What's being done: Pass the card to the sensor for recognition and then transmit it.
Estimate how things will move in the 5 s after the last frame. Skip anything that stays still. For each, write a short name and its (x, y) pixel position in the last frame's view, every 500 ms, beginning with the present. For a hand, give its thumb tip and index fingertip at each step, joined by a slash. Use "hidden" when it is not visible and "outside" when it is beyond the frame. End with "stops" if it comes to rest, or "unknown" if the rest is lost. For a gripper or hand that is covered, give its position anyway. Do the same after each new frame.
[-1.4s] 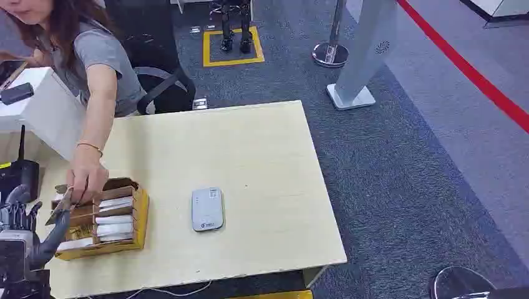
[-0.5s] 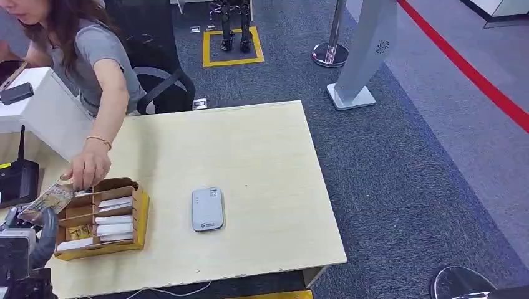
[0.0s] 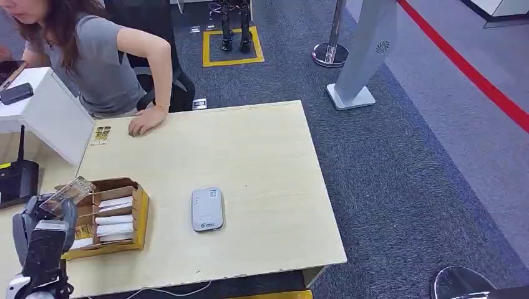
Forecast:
printed card: (68, 196) (100, 194) (132, 192) (158, 195) (176, 200) (188, 203) (191, 205) (195, 206) (194, 204) (163, 187) (101, 168)
robot hand: (68, 202)/(54, 197) (96, 195)/(85, 191) (125, 189)/(116, 186) (154, 190)/(146, 186) (174, 203)/(174, 196) (184, 207)/(188, 200) (188, 209)/(192, 201) (192, 210)/(196, 203) (190, 207)/(195, 201) (160, 188)/(161, 181) (103, 161)/(93, 157)
human hand on the right: (135, 116)/(130, 134) (136, 117)/(130, 133) (138, 118)/(131, 133) (139, 118)/(131, 133) (139, 118)/(131, 133) (139, 118)/(131, 133) (139, 118)/(131, 133) (139, 118)/(131, 133) (139, 118)/(131, 133) (139, 118)/(131, 133) (127, 116)/(116, 125)
human hand on the left: (8, 56)/(0, 55) (9, 56)/(0, 55) (10, 56)/(0, 56) (10, 56)/(1, 58) (10, 55)/(0, 56) (10, 55)/(0, 56) (10, 56)/(2, 59) (11, 57)/(4, 61) (11, 57)/(5, 62) (11, 56)/(2, 61) (12, 57)/(9, 65)

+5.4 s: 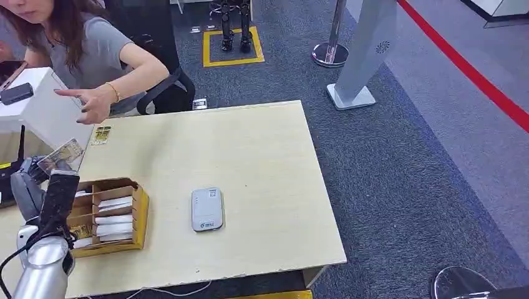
printed card: (61, 157) (45, 155) (49, 131) (124, 128) (141, 130) stops
robot hand: (58, 164)/(44, 159) (44, 163)/(28, 159) (55, 163)/(28, 151) (75, 171)/(24, 153) (87, 177)/(32, 137) (102, 197)/(56, 146) (110, 219)/(69, 167) (113, 236)/(79, 185) (109, 245)/(82, 192) (109, 246)/(89, 192) (125, 245)/(112, 190)
human hand on the right: (79, 107)/(55, 91) (61, 134)/(51, 125) (64, 123)/(60, 118) (129, 124)/(130, 128) (144, 126)/(144, 133) stops
human hand on the left: (8, 56)/(0, 59) (8, 56)/(0, 58) (8, 56)/(0, 58) (11, 57)/(5, 63) (12, 57)/(9, 64) (11, 57)/(5, 65) (11, 58)/(5, 68) (11, 57)/(2, 64) (13, 58)/(9, 67) (12, 57)/(5, 66) (13, 58)/(9, 66)

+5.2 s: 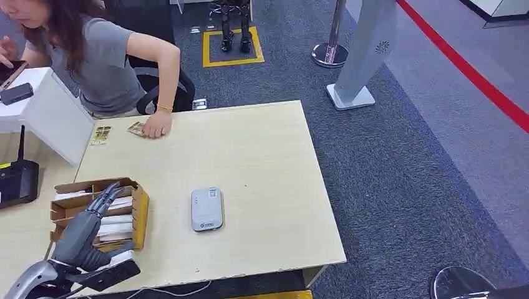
robot hand: (132, 244)/(122, 188) (137, 260)/(136, 205) (135, 259)/(136, 204) (154, 230)/(162, 177) (161, 230)/(173, 180) (160, 249)/(174, 202) (144, 263)/(150, 215) (129, 269)/(130, 220) (118, 261)/(116, 216) (112, 251)/(109, 205) (110, 253)/(107, 207)

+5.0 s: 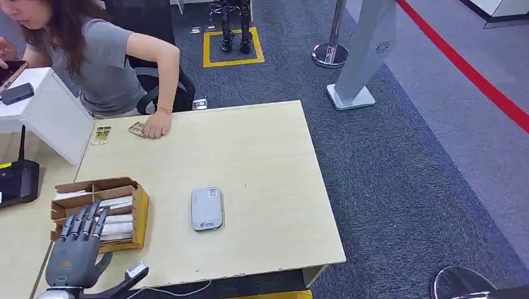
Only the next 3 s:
white card: (116, 238) (112, 240) (109, 215) (106, 191) (99, 164) (91, 135) (83, 107)
robot hand: (110, 253)/(107, 207) (105, 245)/(107, 235) (106, 219)/(107, 209) (108, 193)/(107, 183) (99, 172)/(97, 162) (83, 154)/(82, 144) (68, 136)/(66, 126)
human hand on the right: (145, 126)/(145, 134) (145, 126)/(145, 134) (145, 127)/(145, 134) (146, 127)/(146, 134) (132, 124)/(128, 127) (109, 118)/(96, 114) (85, 112)/(65, 101)

